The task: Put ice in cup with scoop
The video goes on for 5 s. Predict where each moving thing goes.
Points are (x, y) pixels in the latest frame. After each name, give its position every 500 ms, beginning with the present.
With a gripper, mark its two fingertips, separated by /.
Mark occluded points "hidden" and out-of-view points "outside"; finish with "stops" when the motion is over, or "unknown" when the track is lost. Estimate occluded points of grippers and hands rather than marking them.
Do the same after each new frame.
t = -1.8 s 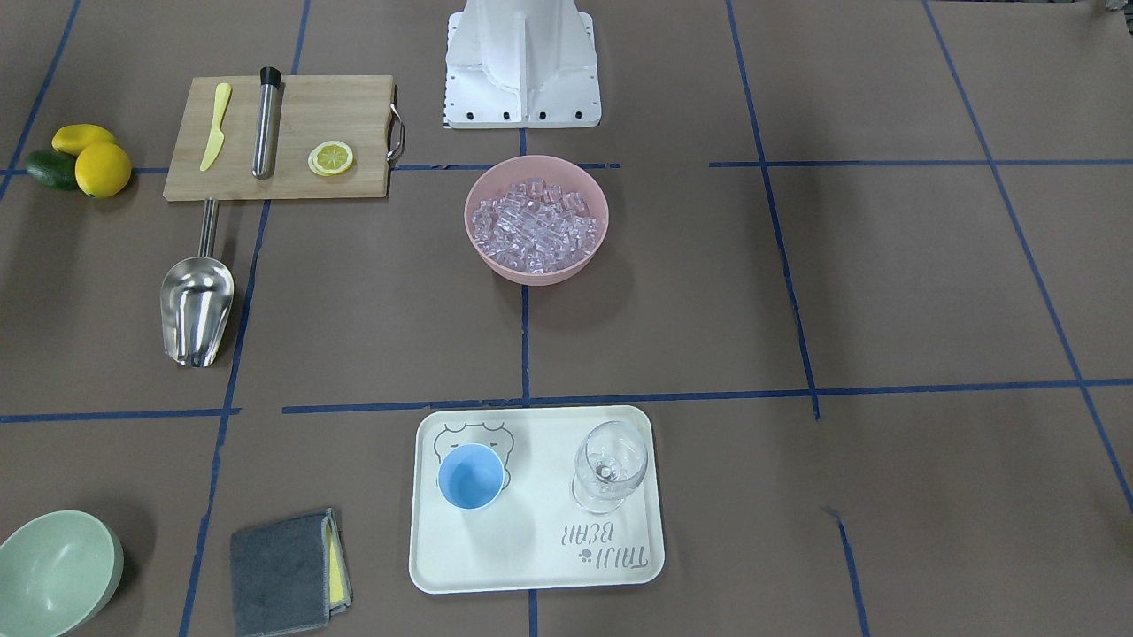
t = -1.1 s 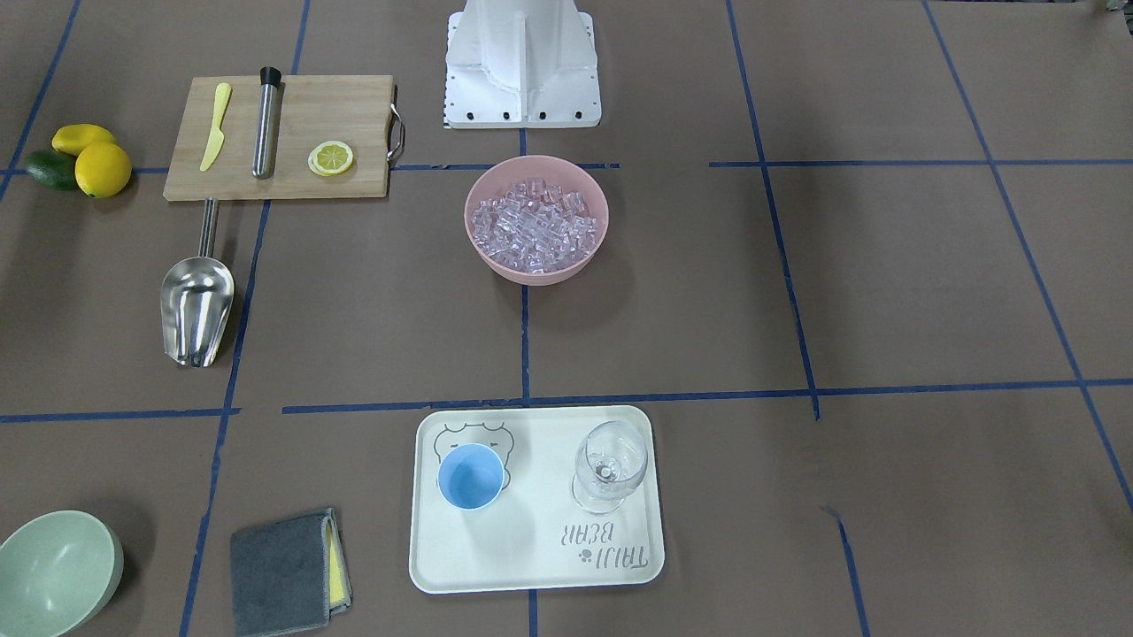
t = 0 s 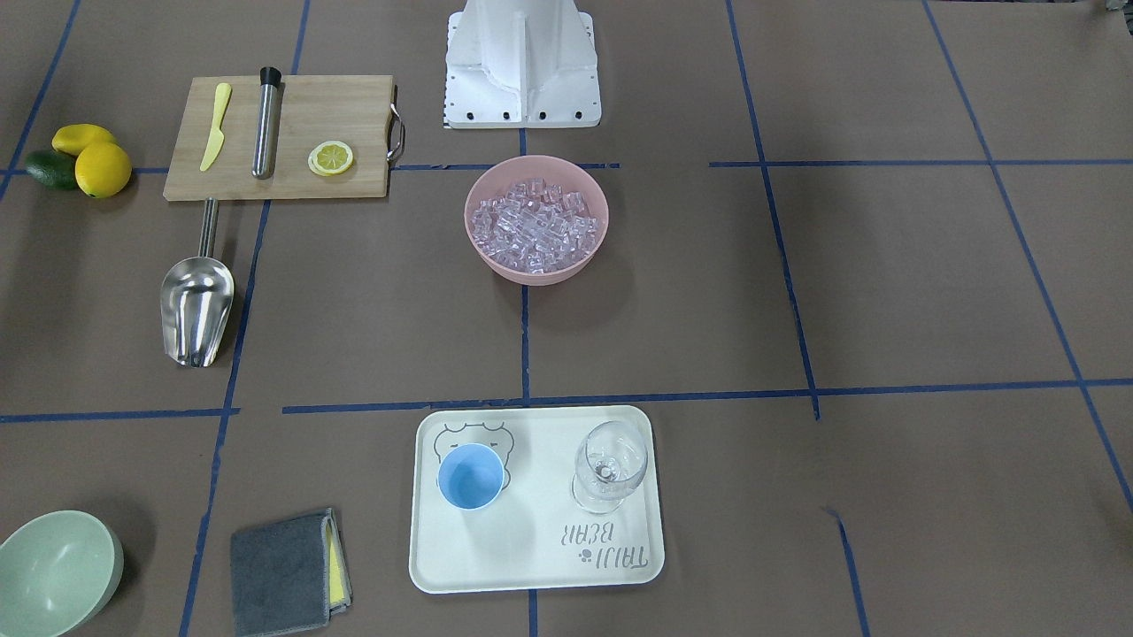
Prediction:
robot's left gripper: outside outside (1093, 308)/(1024, 264) (890, 320)/(846, 266) (747, 297)/(722, 243) (640, 273)/(628, 224) (609, 256)/(601, 207) (595, 249)/(590, 201) stops
robot's right gripper: outside outside outside outside outside (1, 235)/outside (96, 219)/(19, 232) (159, 200)/(89, 210) (211, 201)/(146, 206) (230, 209)/(168, 213) (232, 217)/(176, 219)

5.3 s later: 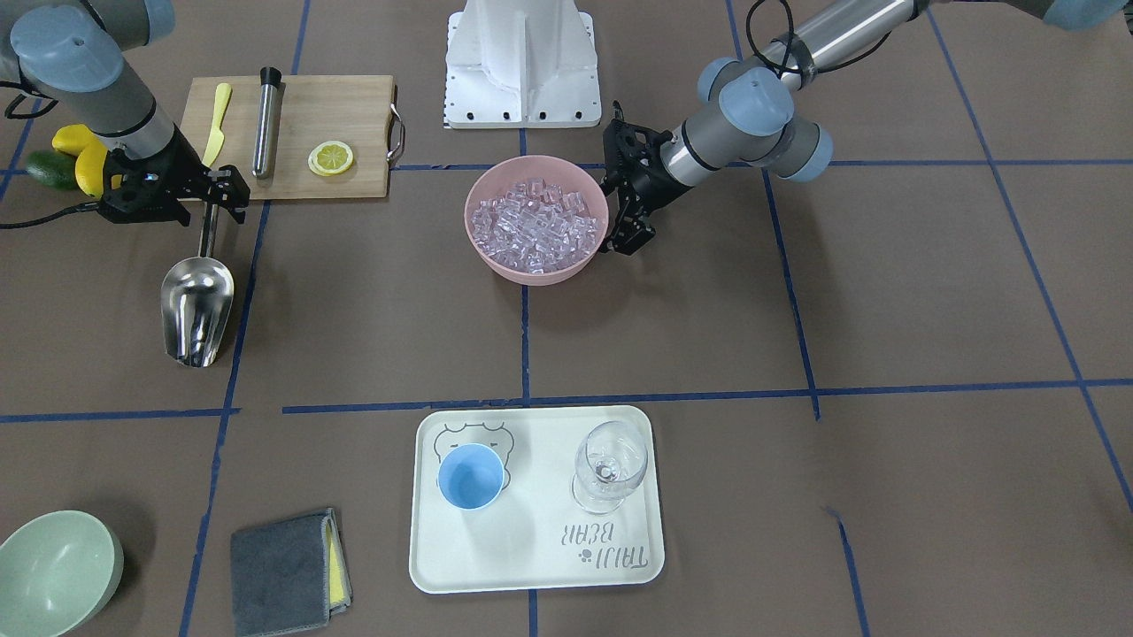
metal scoop: (198, 292) (198, 292) (213, 279) (237, 257) (261, 236) (319, 207) (381, 177) (440, 152) (480, 149) (479, 144) (467, 139)
robot's right gripper: (240, 219)/(190, 221) (239, 221)/(197, 222) (226, 216)/(212, 217) (196, 190)/(180, 192) (243, 163)/(226, 168) (301, 131)/(287, 141) (333, 97)/(319, 107) (375, 75)/(361, 84) (414, 64)/(402, 73) (417, 50)/(406, 59) (406, 57)/(396, 66)

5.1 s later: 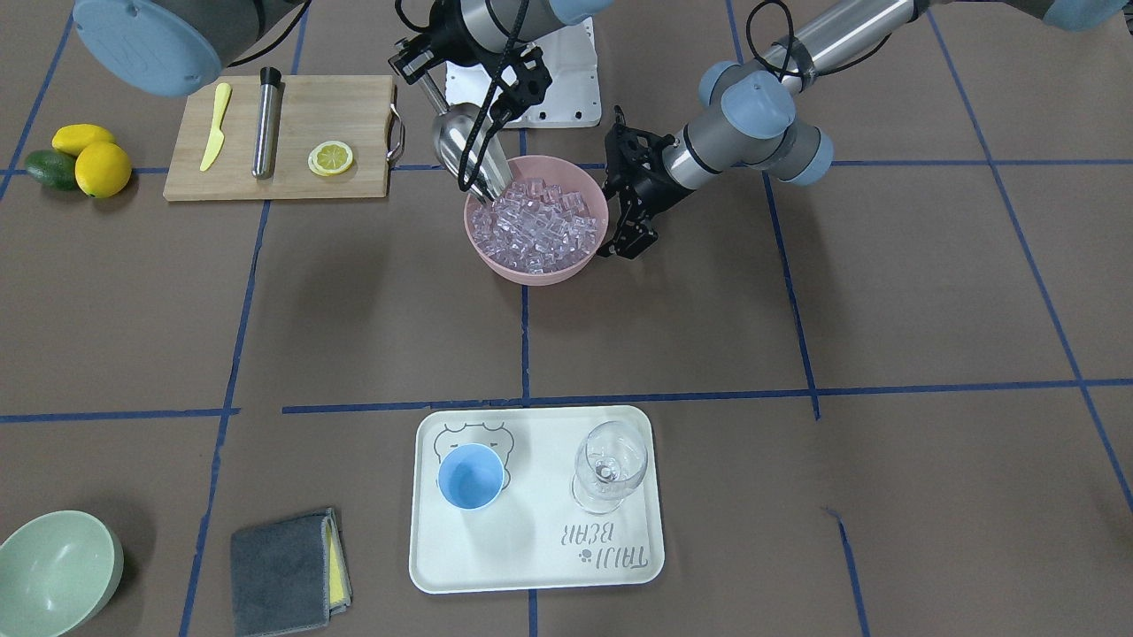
metal scoop: (466, 138) (482, 166) (489, 185) (490, 198) (487, 201) (482, 200) (482, 198) (483, 195) (480, 214) (469, 278) (458, 342)
small portion of clear ice cubes: (528, 221) (529, 222) (529, 225) (528, 227) (525, 226) (521, 224) (519, 221) (517, 218) (509, 238) (490, 305) (471, 371)
robot's right gripper: (405, 59)/(395, 68) (417, 91)/(407, 100) (423, 127)/(414, 137) (420, 147)/(411, 156) (408, 147)/(399, 156) (413, 158)/(405, 167) (411, 149)/(402, 159) (416, 147)/(407, 156) (401, 154)/(390, 164) (388, 175)/(373, 183) (420, 240)/(402, 246)

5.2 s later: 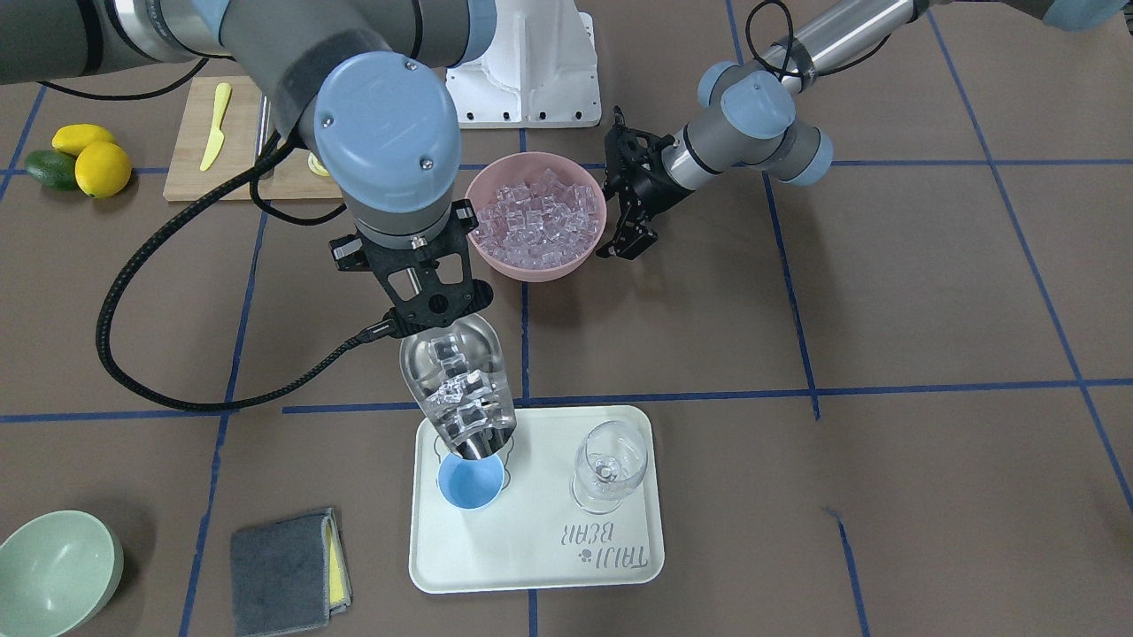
metal scoop: (453, 368) (442, 395) (437, 413) (440, 415) (444, 417) (447, 406) (450, 393) (452, 382) (444, 381) (437, 380) (430, 378)
small portion of clear ice cubes: (464, 398) (451, 420) (444, 435) (447, 438) (451, 442) (455, 438) (460, 434) (464, 432) (464, 448) (465, 463) (466, 476)
robot's right gripper: (417, 253)/(399, 259) (402, 283)/(384, 289) (406, 295)/(389, 301) (409, 293)/(393, 299) (415, 300)/(399, 305) (413, 288)/(396, 293) (408, 270)/(391, 275) (407, 264)/(390, 270) (390, 257)/(372, 263) stops

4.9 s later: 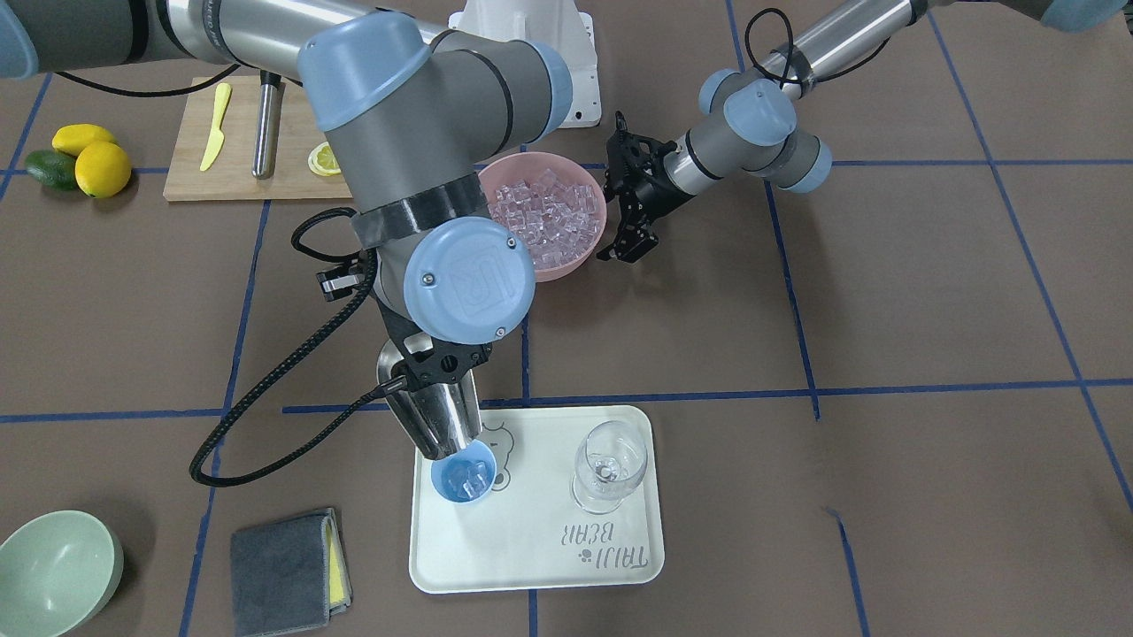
metal scoop: (430, 379) (430, 374) (394, 362) (294, 334) (219, 314) (176, 303) (154, 298) (152, 300) (154, 306) (163, 308) (186, 295)
robot's left gripper: (597, 258)/(589, 210) (596, 257)/(589, 210) (598, 259)/(591, 211) (607, 264)/(598, 216) (665, 283)/(651, 231) (799, 324)/(767, 267) (998, 357)/(936, 309) outside/(1112, 295) outside outside outside
robot's right gripper: (383, 256)/(365, 262) (382, 255)/(364, 261) (361, 243)/(343, 250) (274, 219)/(255, 226) (213, 210)/(194, 214) (180, 207)/(161, 210) (172, 203)/(153, 206) (167, 206)/(148, 210) (170, 212)/(152, 215) (183, 223)/(166, 226) (218, 223)/(203, 225)

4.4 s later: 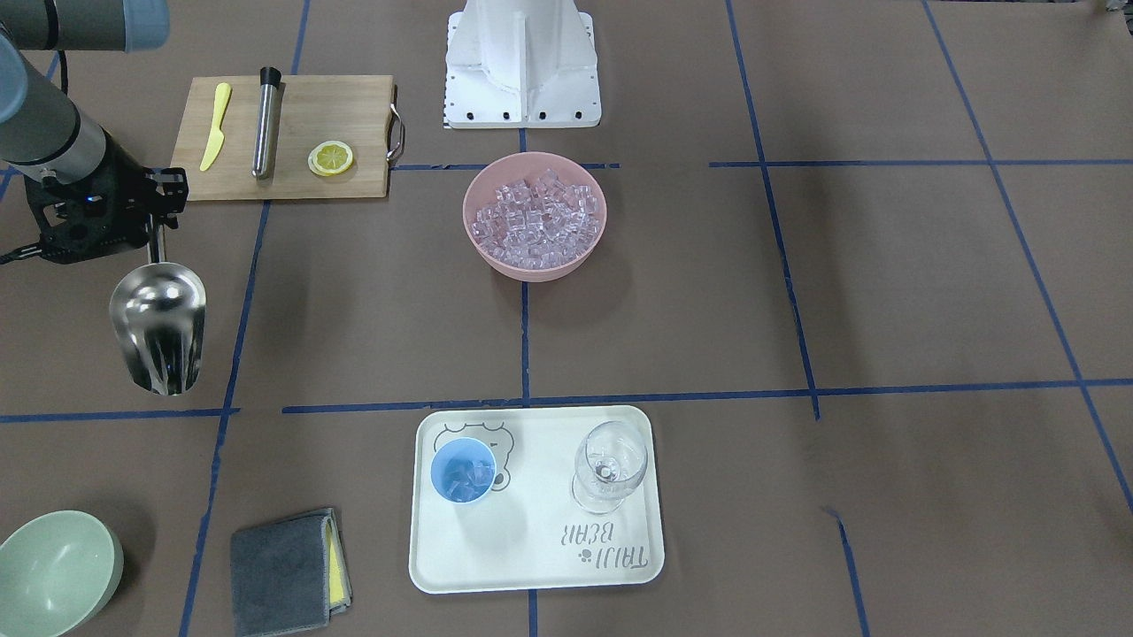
metal scoop: (158, 311) (181, 299) (202, 287) (206, 285) stops
robot's right gripper: (174, 222)/(157, 226) (210, 226)/(195, 228) (233, 211)/(218, 212) (236, 208)/(222, 209) (236, 209)/(219, 210) (251, 208)/(196, 210) (195, 231)/(127, 236) (7, 275)/outside outside outside outside

